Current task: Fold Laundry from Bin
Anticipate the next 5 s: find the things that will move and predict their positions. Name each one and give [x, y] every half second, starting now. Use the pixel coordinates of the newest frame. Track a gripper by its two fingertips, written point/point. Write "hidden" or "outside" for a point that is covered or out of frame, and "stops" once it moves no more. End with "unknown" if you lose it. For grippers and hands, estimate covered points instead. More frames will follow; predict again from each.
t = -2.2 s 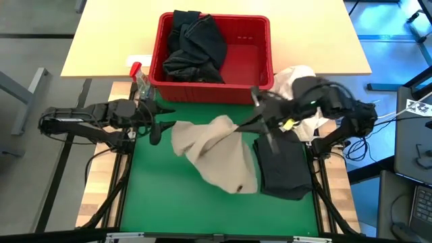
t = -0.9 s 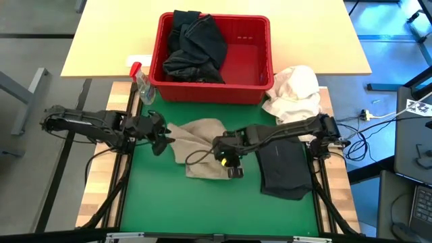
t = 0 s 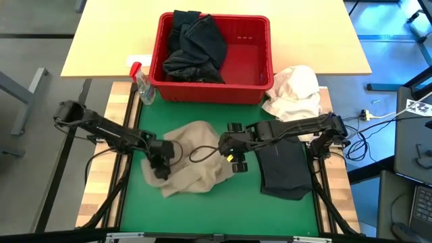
beige shorts: [190, 161] [185, 167] [184, 165] [184, 162] [183, 148] [189, 138] [193, 152] [194, 161] stops
left gripper: [161, 173]/[159, 169] [171, 158]/[169, 150] [171, 153]/[170, 148] [175, 142]/[175, 140] [179, 110]/[179, 108] [183, 102]/[183, 100] [183, 115]/[183, 113] [183, 123]/[183, 121] stops
right gripper: [223, 155]/[223, 151] [223, 154]/[223, 146] [225, 158]/[224, 147] [225, 161]/[224, 146] [247, 151]/[245, 135] [263, 132]/[261, 116] [253, 143]/[252, 125] [241, 155]/[241, 136] [236, 159]/[235, 145] [231, 163]/[231, 155] [232, 160]/[231, 157]

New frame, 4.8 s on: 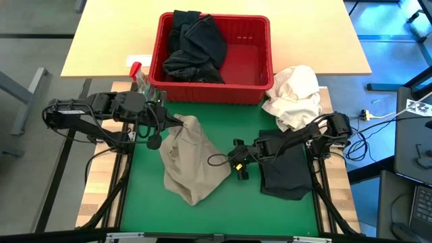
beige shorts: [193, 161] [199, 143] [210, 105] [211, 120] [209, 165] stops
left gripper: [184, 124]/[184, 122] [177, 110]/[177, 108] [162, 79]/[161, 77] [172, 103]/[171, 101] [185, 148]/[184, 146] [181, 152]/[171, 151] [161, 163]/[157, 156] [155, 170]/[150, 161] [160, 173]/[155, 163] [167, 162]/[165, 160] [167, 159]/[165, 157]
right gripper: [229, 165]/[228, 161] [240, 138]/[240, 135] [259, 90]/[259, 87] [256, 107]/[257, 104] [250, 157]/[250, 155] [246, 158]/[245, 147] [246, 148]/[240, 140] [234, 147]/[232, 136] stops

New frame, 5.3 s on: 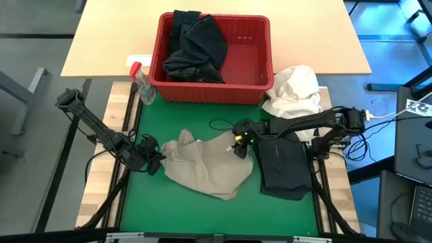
beige shorts: [207, 165] [205, 168] [205, 166] [209, 129] [205, 116] [194, 111] [197, 127] [194, 142] [195, 148] [196, 152] [196, 156]
left gripper: [167, 157]/[165, 156] [167, 157]/[165, 155] [166, 155]/[165, 154] [157, 130]/[156, 128] [143, 103]/[142, 101] [136, 87]/[134, 85] [162, 111]/[161, 109] [180, 123]/[178, 121] [192, 126]/[191, 124] [200, 127]/[199, 125] [204, 131]/[203, 129]
right gripper: [232, 146]/[231, 134] [229, 144]/[228, 140] [229, 144]/[229, 142] [249, 115]/[250, 113] [259, 103]/[261, 101] [249, 82]/[250, 80] [236, 104]/[237, 102] [222, 125]/[223, 123] [212, 128]/[213, 126] [205, 130]/[205, 128] [203, 134]/[204, 131]

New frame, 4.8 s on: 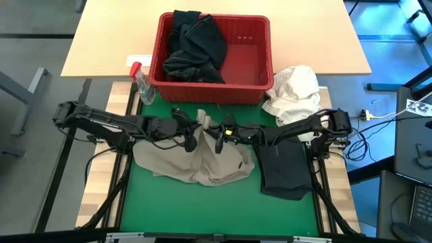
beige shorts: [196, 153] [196, 161] [196, 162] [195, 164] [195, 164] [195, 164] [195, 164] [196, 161] [202, 151] [206, 147] [202, 153]
left gripper: [201, 126]/[200, 124] [208, 140]/[207, 137] [209, 138]/[209, 132] [208, 141]/[208, 131] [209, 141]/[209, 131] [211, 141]/[211, 134] [213, 141]/[212, 137] [210, 136]/[209, 134] [206, 127]/[205, 125] [205, 124]/[204, 121] [205, 124]/[204, 120]
right gripper: [203, 130]/[204, 128] [203, 138]/[204, 136] [203, 140]/[204, 138] [203, 142]/[204, 140] [203, 141]/[204, 139] [203, 141]/[203, 139] [203, 141]/[203, 138] [205, 140]/[208, 131] [222, 133]/[227, 119] [242, 132]/[245, 117] [244, 142]/[243, 125]

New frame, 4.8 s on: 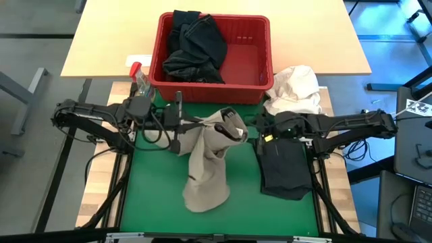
beige shorts: [203, 154] [202, 151] [203, 149] [204, 144] [218, 127] [217, 118] [213, 108] [217, 109] [216, 122] [216, 136] [200, 142]
left gripper: [205, 124]/[204, 120] [205, 123]/[204, 120] [204, 123]/[204, 120] [201, 120]/[201, 118] [191, 110]/[190, 108] [185, 98]/[184, 96] [179, 81]/[177, 79] [180, 80]/[178, 78] [180, 99]/[178, 97] [179, 118]/[178, 115] [185, 124]/[184, 121]
right gripper: [246, 140]/[244, 123] [242, 144]/[241, 126] [236, 138]/[236, 124] [234, 124]/[234, 122] [253, 100]/[253, 98] [259, 89]/[260, 87] [261, 79]/[263, 77] [262, 79]/[263, 77] [265, 100]/[267, 98] [269, 120]/[270, 118] [266, 130]/[266, 123]

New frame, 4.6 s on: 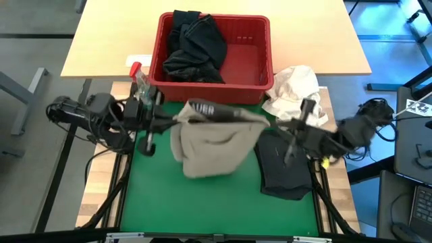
beige shorts: [216, 138] [196, 142] [176, 146] [186, 161] [189, 161] [189, 160] [189, 161] [191, 164] [198, 158] [207, 159] [207, 162]
left gripper: [179, 122]/[178, 119] [187, 124]/[186, 122] [194, 127]/[194, 124] [196, 136]/[194, 134] [196, 138]/[194, 136] [196, 139]/[194, 136] [194, 137]/[192, 134] [191, 134]/[189, 131] [187, 130]/[186, 127] [188, 136]/[187, 134] [189, 134]/[188, 131]
right gripper: [269, 124]/[271, 122] [265, 131]/[265, 123] [261, 138]/[260, 124] [249, 156]/[248, 140] [238, 164]/[241, 146] [232, 151]/[239, 134] [229, 143]/[234, 132] [225, 139]/[227, 133] [238, 142]/[239, 139] [244, 145]/[245, 142] [243, 143]/[243, 140]

